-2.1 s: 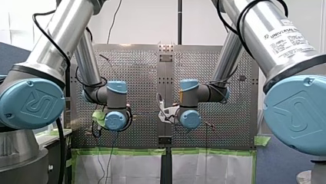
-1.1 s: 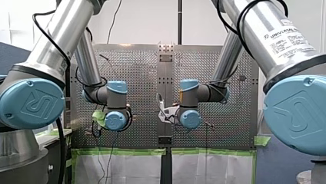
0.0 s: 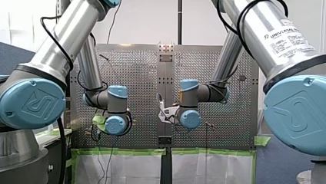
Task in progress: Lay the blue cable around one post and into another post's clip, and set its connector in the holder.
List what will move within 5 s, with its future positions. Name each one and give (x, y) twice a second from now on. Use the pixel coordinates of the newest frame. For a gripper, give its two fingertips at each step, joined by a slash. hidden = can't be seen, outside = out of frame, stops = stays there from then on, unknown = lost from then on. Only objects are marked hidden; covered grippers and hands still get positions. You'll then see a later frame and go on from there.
blue cable: (124, 125) (124, 126) (124, 127) (122, 126) (120, 122) (118, 117) (113, 111) (107, 104) (105, 100) (112, 100) (107, 100)
left gripper: (125, 117)/(125, 120) (125, 118)/(125, 121) (125, 118)/(125, 121) (123, 117)/(123, 120) (124, 106)/(124, 109) (125, 94)/(125, 97) (119, 79)/(119, 82) (113, 65)/(113, 68) (103, 51)/(103, 54) (94, 33)/(94, 36) (90, 37)/(90, 40)
right gripper: (183, 112)/(183, 115) (183, 112)/(183, 115) (185, 123)/(185, 126) (183, 116)/(183, 119) (180, 100)/(180, 103) (178, 80)/(178, 83) (177, 65)/(177, 68) (176, 50)/(176, 53) (173, 51)/(173, 54) (169, 52)/(169, 55) (166, 50)/(166, 53)

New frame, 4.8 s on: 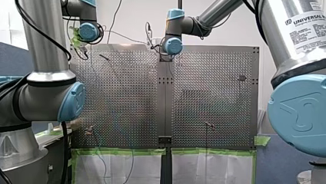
blue cable: (108, 100) (105, 100) (101, 101) (99, 98) (97, 95) (96, 93) (98, 88) (100, 84) (101, 80) (108, 76) (115, 77)
left gripper: (91, 35)/(91, 38) (88, 40)/(88, 43) (85, 44)/(85, 47) (88, 51)/(88, 54) (92, 57)/(92, 60) (96, 64)/(96, 67) stops
right gripper: (167, 50)/(167, 53) (165, 50)/(165, 53) (164, 49)/(164, 52) (167, 53)/(167, 56) (170, 56)/(170, 59) (174, 59)/(174, 62) (178, 65)/(178, 68) (184, 73)/(184, 76) (192, 83)/(192, 86) (199, 99)/(199, 102) (208, 112)/(208, 115)

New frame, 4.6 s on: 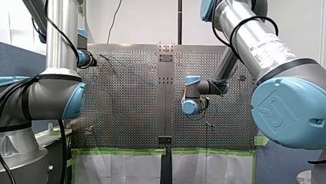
blue cable: (109, 75) (116, 77) (123, 79) (129, 80) (134, 80) (136, 81) (135, 85) (131, 92) (128, 98) (127, 101) (125, 103)
right gripper: (200, 103)/(200, 106) (210, 114)/(210, 117) (221, 124)/(221, 127) (230, 132)/(230, 135) (234, 131)/(234, 134) (232, 132)/(232, 135) (228, 133)/(228, 136) (225, 132)/(225, 135) (224, 132)/(224, 135) stops

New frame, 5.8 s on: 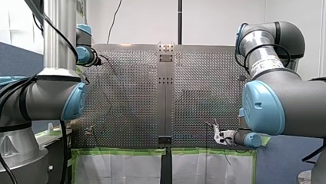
left gripper: (103, 62)/(103, 65) (102, 63)/(102, 65) (102, 64)/(102, 66) (102, 63)/(102, 65) (102, 61)/(102, 64) (101, 60)/(101, 63) (99, 60)/(99, 63) (98, 60)/(98, 63) (95, 60)/(95, 62) (92, 59)/(92, 61) (90, 58)/(90, 60)

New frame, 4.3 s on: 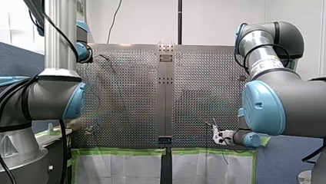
left gripper: (93, 59)/(93, 62) (91, 58)/(91, 61) (89, 57)/(89, 59) (89, 60)/(89, 63) (90, 67)/(90, 70) (91, 71)/(91, 74) (93, 70)/(93, 73) (96, 69)/(96, 71) (96, 67)/(96, 69) (95, 64)/(95, 66) (96, 62)/(96, 64)

